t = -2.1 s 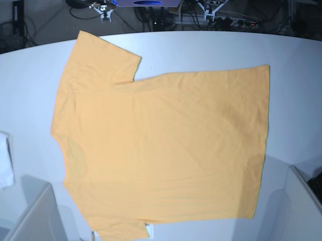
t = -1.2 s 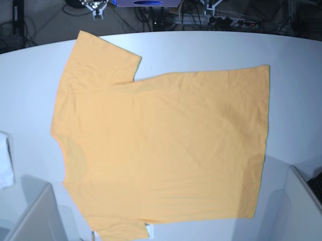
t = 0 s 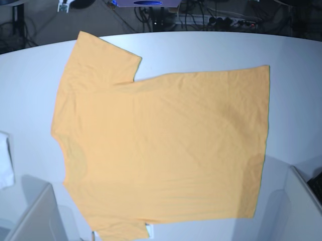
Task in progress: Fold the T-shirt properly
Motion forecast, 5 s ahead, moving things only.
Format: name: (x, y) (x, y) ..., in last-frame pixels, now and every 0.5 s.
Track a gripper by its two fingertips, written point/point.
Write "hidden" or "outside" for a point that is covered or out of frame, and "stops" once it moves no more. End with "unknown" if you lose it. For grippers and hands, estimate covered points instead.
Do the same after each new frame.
robot's left gripper: outside (262, 19)/(262, 19) (271, 40)/(267, 40) (286, 58)/(269, 62) (301, 48)/(287, 53) (298, 54)/(285, 59) (280, 61)/(267, 67) (270, 75)/(259, 81) (264, 76)/(253, 83) (267, 71)/(260, 78) (260, 76)/(253, 82)
robot's right gripper: outside (43, 32)/(42, 32) (55, 71)/(52, 69) (59, 74)/(47, 68) (70, 75)/(59, 69) (78, 73)/(72, 71) (76, 71)/(76, 71) stops

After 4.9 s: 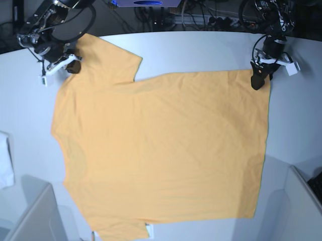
yellow T-shirt: (154, 141) (154, 141) (154, 140) (156, 126) (154, 120) (154, 122) (153, 124) (154, 122) (154, 122) (154, 126) (155, 133)
robot's left gripper: (261, 77)/(253, 84) (260, 72)/(253, 78) (256, 74)/(256, 74) (263, 60)/(263, 60) (262, 59)/(261, 59) (255, 70)/(254, 70) (254, 78)/(254, 78) (252, 55)/(252, 55) (249, 64)/(249, 64) (253, 86)/(253, 87) (272, 90)/(272, 91)
robot's right gripper: (75, 70)/(75, 70) (75, 70)/(75, 70) (72, 68)/(71, 68) (68, 57)/(68, 57) (60, 52)/(60, 52) (58, 65)/(57, 65) (60, 79)/(60, 79) (60, 61)/(60, 61) (62, 77)/(62, 77) (54, 97)/(53, 96) (51, 103)/(51, 103)

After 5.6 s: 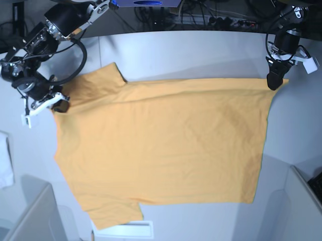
yellow T-shirt: (156, 141) (156, 143) (156, 144) (156, 145) (156, 147) (157, 147) stops
robot's left gripper: (273, 88)/(272, 88) (279, 95)/(279, 95) (278, 96)/(278, 96) (272, 108)/(271, 108) (261, 115)/(261, 115) (269, 126)/(269, 126) (260, 132)/(260, 133) (267, 129)/(259, 137) (296, 106)/(291, 118) (283, 91)/(277, 102) (277, 94)/(271, 106)
robot's right gripper: (62, 113)/(62, 113) (69, 123)/(69, 122) (69, 128)/(69, 128) (75, 140)/(75, 140) (70, 139)/(70, 139) (78, 144)/(78, 144) (81, 149)/(81, 148) (73, 151)/(68, 145) (33, 127)/(29, 117) (43, 101)/(40, 91) (52, 106)/(51, 95)

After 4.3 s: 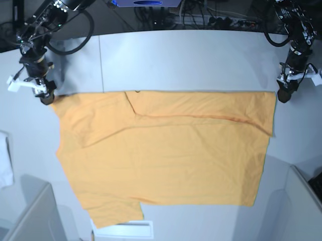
yellow T-shirt: (158, 149) (158, 149) (158, 149) (158, 148) (157, 142) (156, 137) (155, 130) (154, 120) (153, 110) (154, 105) (157, 102)
robot's left gripper: (289, 91)/(282, 102) (279, 92)/(274, 104) (275, 94)/(270, 106) (274, 97)/(270, 110) (271, 102)/(270, 102) (266, 94)/(265, 95) (268, 75)/(268, 75) (268, 59)/(268, 60) (268, 54)/(268, 54) (268, 52)/(267, 53) (274, 51)/(273, 51)
robot's right gripper: (43, 104)/(40, 93) (52, 98)/(50, 87) (55, 108)/(53, 97) (58, 113)/(57, 102) (57, 113)/(56, 104) (53, 102)/(53, 101) (46, 88)/(46, 87) (45, 71)/(45, 71) (44, 62)/(44, 61) (47, 60)/(47, 59) (47, 58)/(47, 57)

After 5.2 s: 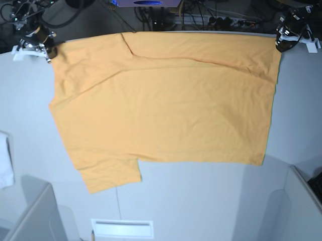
robot's left gripper: (280, 51)/(280, 51) (280, 50)/(280, 50) (289, 43)/(278, 53) (308, 72)/(295, 81) (285, 96)/(285, 96) (283, 91)/(283, 91) (284, 96)/(284, 96) (298, 109)/(293, 112) (294, 147)/(279, 153) (275, 161)/(259, 165) (272, 156)/(256, 161)
robot's right gripper: (48, 58)/(48, 58) (51, 56)/(51, 55) (43, 63)/(40, 57) (48, 115)/(44, 109) (69, 165)/(59, 158) (77, 165)/(66, 158) (80, 162)/(74, 158) (78, 159)/(78, 159) stops

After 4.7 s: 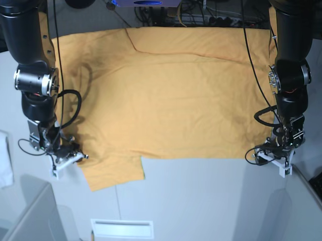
yellow T-shirt: (160, 98) (160, 98) (160, 98) (160, 98) (162, 98) (162, 97) (163, 96) (163, 92) (162, 85) (163, 78) (164, 74)
robot's left gripper: (273, 158)/(257, 162) (269, 157)/(255, 161) (262, 156)/(261, 156) (269, 159)/(268, 159) (271, 156)/(271, 156) (274, 152)/(273, 152) (281, 147)/(281, 147) (279, 140)/(278, 140) (281, 116)/(280, 116) (284, 109)/(284, 109) (290, 105)/(289, 104)
robot's right gripper: (78, 160)/(78, 160) (78, 160)/(78, 160) (78, 159)/(78, 159) (77, 162)/(77, 162) (75, 170)/(75, 170) (75, 170)/(75, 170) (73, 169)/(73, 169) (71, 162)/(71, 162) (63, 151)/(63, 151) (57, 133)/(57, 133) (57, 119)/(57, 119)

